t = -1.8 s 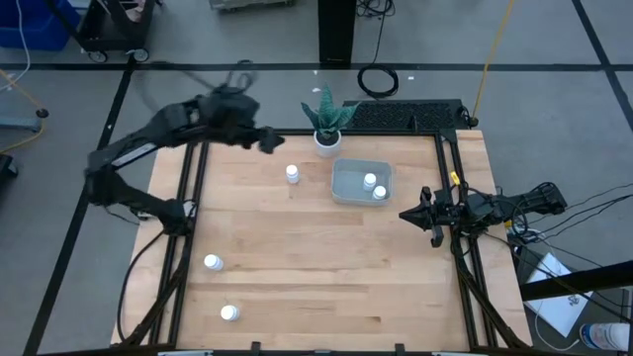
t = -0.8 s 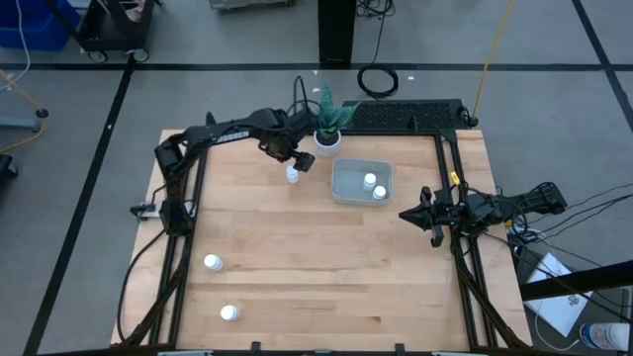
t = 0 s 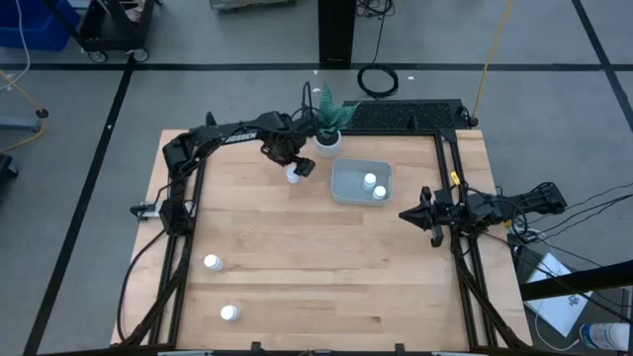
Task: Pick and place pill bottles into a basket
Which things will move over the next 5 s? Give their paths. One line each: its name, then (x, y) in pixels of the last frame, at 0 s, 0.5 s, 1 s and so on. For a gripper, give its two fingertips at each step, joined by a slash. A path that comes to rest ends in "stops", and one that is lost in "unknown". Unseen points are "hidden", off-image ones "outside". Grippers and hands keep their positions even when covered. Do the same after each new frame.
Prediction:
white pill bottle: (293, 174) (293, 174) (293, 174) (293, 174) hidden (310, 135) (330, 143) (350, 150) (348, 159) (347, 165) hidden
robot's left gripper: (284, 164)/(299, 173) (281, 169)/(296, 177) (285, 170)/(298, 177) (287, 171)/(294, 176) (284, 154)/(292, 158) (302, 133)/(307, 138) (321, 126)/(321, 129) (342, 147)/(345, 152) (345, 158)/(348, 165) (339, 161)/(343, 168) (334, 173)/(339, 181)

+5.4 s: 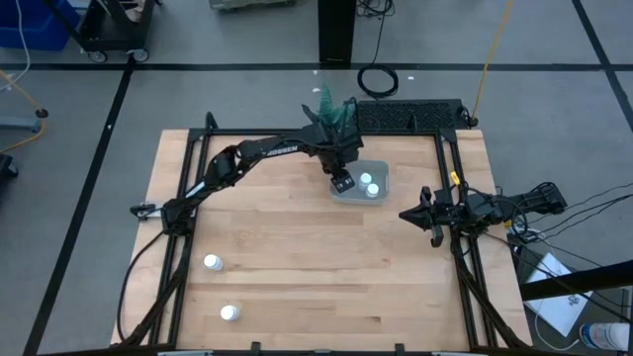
robot's left gripper: (337, 172)/(342, 181) (338, 171)/(343, 181) (336, 170)/(342, 180) (333, 172)/(333, 173) (307, 184)/(307, 185) (277, 194)/(277, 195) (248, 217)/(249, 220) (221, 238)/(230, 246) (204, 249)/(220, 259) (205, 255)/(221, 265) (204, 257)/(220, 266)

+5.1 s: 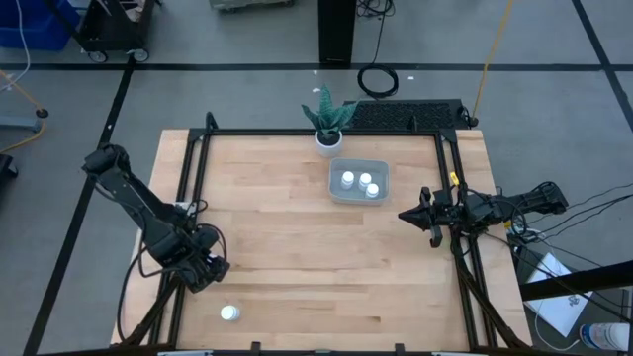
white pill bottle: (214, 262) (214, 262) (214, 262) (220, 259) (248, 238) (284, 208) (310, 204) (324, 221) (334, 239) (341, 255) (348, 272)
robot's left gripper: (204, 257)/(220, 266) (206, 260)/(222, 270) (209, 263)/(218, 268) (215, 260)/(223, 266) (220, 262)/(224, 265) (222, 258)/(226, 261) (241, 239)/(249, 242) (281, 203)/(294, 208) (320, 227)/(331, 242) (332, 254)/(344, 272) (342, 258)/(351, 277)

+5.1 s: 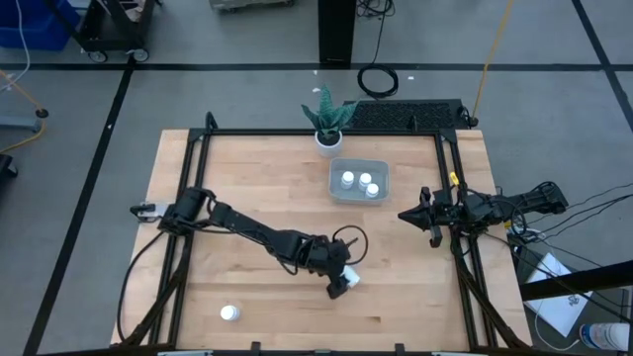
white pill bottle: (349, 275) (345, 278) (340, 282) (338, 283) (338, 283) hidden hidden (345, 253) (351, 245) (354, 252) (350, 261)
robot's left gripper: (342, 262)/(349, 282) (327, 267)/(338, 285) (314, 263)/(330, 272) (334, 266)/(350, 270) (331, 266)/(350, 268) (325, 282)/(345, 289) (322, 281)/(341, 291) (322, 272)/(335, 281) (324, 273)/(330, 278) (331, 264)/(338, 270) (337, 271)/(357, 281)

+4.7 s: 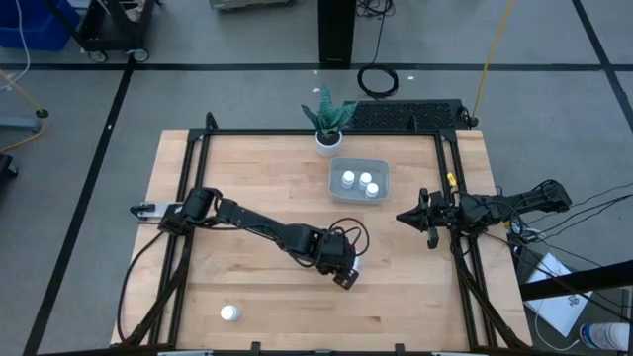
white pill bottle: (354, 260) (348, 261) (350, 260) (357, 257) (370, 268) (383, 279) (389, 293) (397, 311) (402, 324) (406, 332) (407, 336)
robot's left gripper: (336, 267)/(347, 275) (339, 260)/(360, 269) (340, 253)/(359, 263) (338, 261)/(357, 270) (340, 258)/(359, 267) (350, 261)/(366, 274) (343, 236)/(353, 254) (292, 218)/(291, 235) (256, 209)/(253, 224) (248, 211)/(244, 232) (248, 209)/(245, 231)
robot's right gripper: (398, 216)/(398, 216) (398, 216)/(398, 216) (398, 216)/(398, 216) (397, 217)/(397, 216) (397, 217)/(397, 216) (397, 214)/(397, 213) (407, 198)/(407, 198) (409, 186)/(409, 186) (409, 193)/(409, 193) (380, 215)/(380, 215) (392, 266)/(392, 265)

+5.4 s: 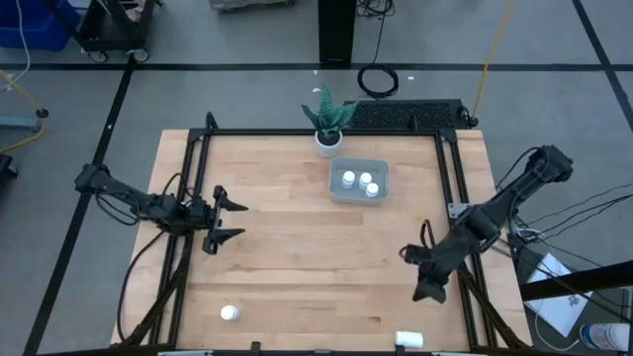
white pill bottle: (408, 339) (408, 339) (408, 339) (408, 339) (408, 339) (408, 339) (408, 339) (408, 339) (395, 324) (382, 310) (374, 301)
robot's right gripper: (413, 301)/(413, 300) (419, 308)/(419, 308) (419, 307)/(419, 305) (420, 325)/(420, 305) (412, 345)/(412, 324) (411, 353)/(411, 329) (414, 352)/(415, 329) (413, 349)/(412, 328) (409, 345)/(408, 328) (394, 328)/(393, 315) (363, 298)/(364, 286)

